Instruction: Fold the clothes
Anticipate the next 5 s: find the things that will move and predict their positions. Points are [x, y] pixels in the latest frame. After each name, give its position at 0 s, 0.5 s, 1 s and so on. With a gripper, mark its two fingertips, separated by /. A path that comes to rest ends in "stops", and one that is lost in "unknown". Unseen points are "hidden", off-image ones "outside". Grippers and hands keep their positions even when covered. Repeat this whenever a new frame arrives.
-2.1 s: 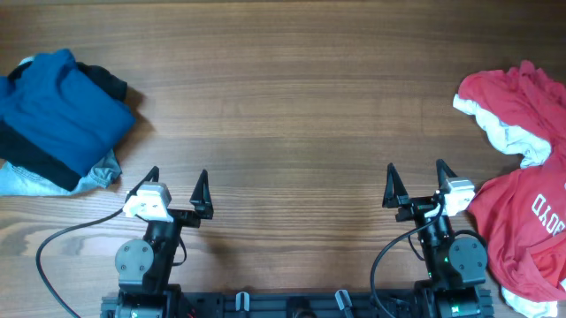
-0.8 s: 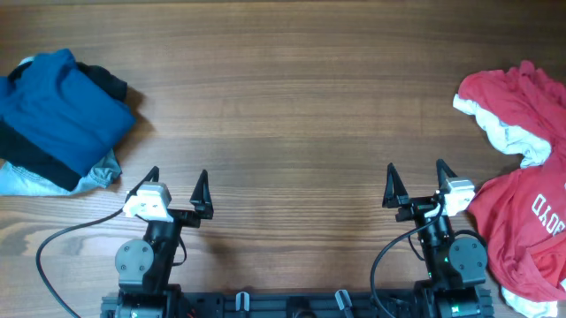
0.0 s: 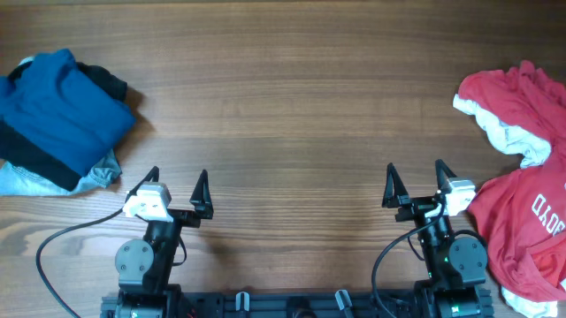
red printed T-shirt: [532, 181] [532, 181] [532, 181] [532, 177] [473, 150] [439, 142] [438, 145] [428, 143] [294, 120] [290, 121] [288, 122]
white shirt with black print: [526, 194] [526, 194] [526, 194] [526, 194] [519, 200] [502, 208] [495, 210] [491, 210] [428, 205] stops
robot's left gripper: [158, 168]/[203, 172] [157, 164]/[200, 159] [161, 163]/[204, 152] [162, 162]/[204, 151] [162, 161]/[204, 151] [165, 154]/[207, 144] [296, 135]/[330, 144] [330, 143]/[330, 143] [177, 69]/[198, 61] [267, 173]/[303, 164] [291, 198]/[291, 198]
robot's right gripper: [392, 165]/[436, 160] [400, 146]/[446, 152] [456, 175]/[491, 204] [474, 205]/[474, 205] [337, 119]/[337, 119] [341, 79]/[375, 83] [424, 121]/[462, 142] [423, 127]/[461, 147] [428, 130]/[469, 149] [427, 133]/[467, 152] [425, 136]/[465, 154]

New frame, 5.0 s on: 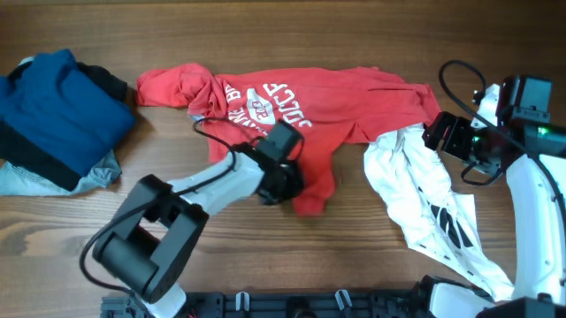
red printed T-shirt: [289, 122] [278, 124] [278, 124] [294, 125] [294, 126] [294, 127] [294, 127] [291, 129] [289, 130] [289, 130] [284, 134]
white shirt with black print: [428, 205] [431, 200] [462, 188] [513, 184] stops
robot's left gripper: [299, 193]/[299, 193] [227, 200]/[227, 200] [226, 199]/[227, 199] [226, 201]/[226, 200] [228, 226]/[244, 214] [208, 192]/[224, 182] [211, 164]/[218, 159] [146, 135]/[157, 125] [204, 214]/[221, 198] [223, 193]/[223, 193] [186, 194]/[186, 194]
robot's right gripper: [425, 135]/[466, 153] [378, 164]/[390, 165] [418, 122]/[436, 126] [527, 141]/[541, 161] [440, 124]/[464, 139] [438, 128]/[463, 143] [438, 130]/[463, 144] [438, 130]/[462, 145] [438, 131]/[462, 146] [437, 131]/[462, 146] [434, 137]/[461, 155]

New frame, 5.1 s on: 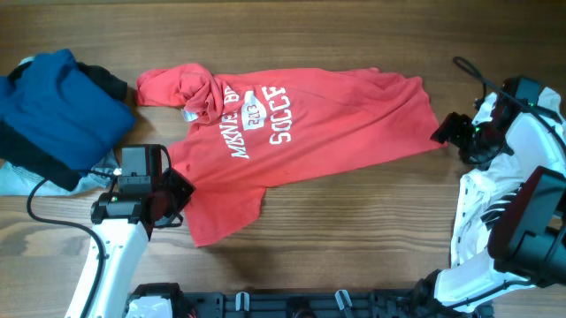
red printed T-shirt: [283, 135] [283, 135] [283, 126] [249, 134] [181, 178] [179, 182] [179, 183] [179, 183] [189, 181] [208, 177] [207, 178]
robot's left gripper: [184, 194]/[184, 194] [182, 194]/[182, 194] [177, 178]/[177, 178] [85, 89]/[85, 89] [121, 41]/[121, 41] [128, 70]/[128, 70] [126, 70]/[126, 70] [126, 70]/[126, 70] [126, 71]/[127, 71] [127, 73]/[127, 73] [128, 76]/[128, 76]
robot's right gripper: [433, 138]/[460, 156] [424, 138]/[436, 148] [449, 113]/[449, 113] outside [520, 49]/[520, 49] [370, 121]/[385, 119] [267, 244]/[285, 229] [268, 242]/[282, 232] [295, 198]/[295, 198] [335, 137]/[335, 137] [318, 122]/[338, 118]

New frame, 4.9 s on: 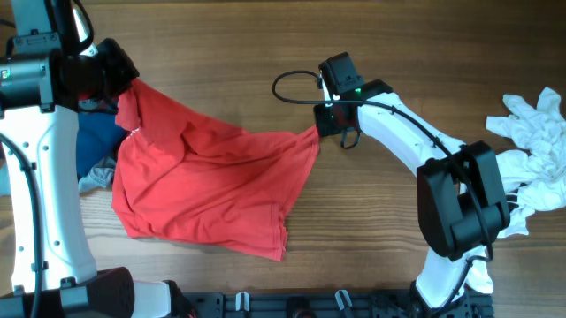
red printed T-shirt: [207, 178] [207, 177] [255, 157] [302, 124] [276, 84] [273, 50] [283, 88] [289, 112] stops
robot's left gripper: [128, 76]/[128, 76] [128, 76]/[128, 76] [130, 71]/[130, 71] [80, 54]/[80, 54] outside [185, 115]/[185, 115] [149, 196]/[149, 196] [143, 148]/[143, 148] [167, 129]/[167, 129] [172, 127]/[185, 117] [232, 149]/[252, 149]
robot's right gripper: [321, 124]/[336, 120] [322, 127]/[323, 127] [415, 35]/[415, 35] [499, 20]/[499, 20] outside [442, 109]/[442, 109] [458, 173]/[459, 173] [441, 134]/[441, 134] [425, 116]/[425, 116] [418, 132]/[426, 135] [412, 153]/[415, 154]

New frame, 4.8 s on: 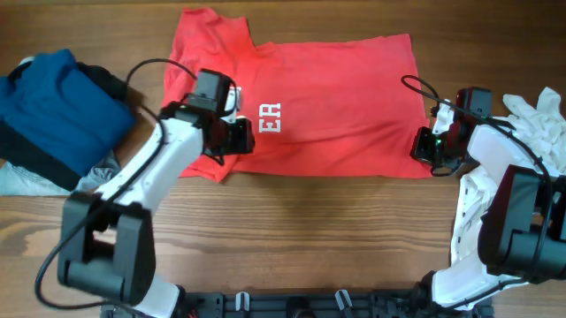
red printed T-shirt: [287, 110] [287, 110] [287, 110] [287, 110] [287, 110] [287, 107] [289, 108] [291, 117] [295, 147] stops
robot's left gripper: [233, 143]/[252, 142] [235, 152]/[236, 152] [223, 162]/[239, 162] [228, 152]/[242, 152] [233, 158]/[233, 158] [221, 107]/[238, 108] [150, 159]/[167, 149] [159, 181]/[176, 171] [156, 212]/[177, 199] [153, 93]/[185, 74] [183, 85]/[202, 75]
robot's right gripper: [412, 153]/[415, 154] [412, 153]/[415, 154] [412, 153]/[415, 154] [412, 153]/[415, 154] [412, 153]/[415, 154] [412, 153]/[415, 154] [414, 153]/[418, 155] [434, 170]/[437, 172] [441, 184]/[446, 189] [437, 122]/[462, 135] [436, 125]/[460, 137]

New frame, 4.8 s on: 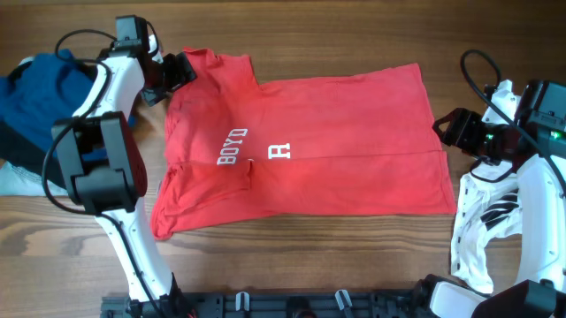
red printed T-shirt: [296, 147] [296, 147] [296, 148] [296, 148] [296, 148] [298, 150] [300, 155] stops
robot's left gripper: [168, 92]/[197, 75] [196, 85]/[196, 85] [184, 91]/[184, 91] [185, 96]/[185, 96] [185, 95]/[185, 95] [177, 84]/[177, 84] [170, 104]/[171, 104] [170, 101]/[171, 100] [167, 109]/[176, 103] [175, 110]/[175, 110] [182, 108]/[182, 108]
robot's right gripper: [436, 125]/[460, 137] [435, 127]/[459, 139] [409, 65]/[437, 72] [404, 65]/[425, 71] [414, 67]/[414, 68] [447, 59]/[447, 59] [425, 74]/[442, 79] [393, 71]/[412, 76] [394, 74]/[413, 79] [403, 78]/[404, 78] [411, 77]/[411, 77]

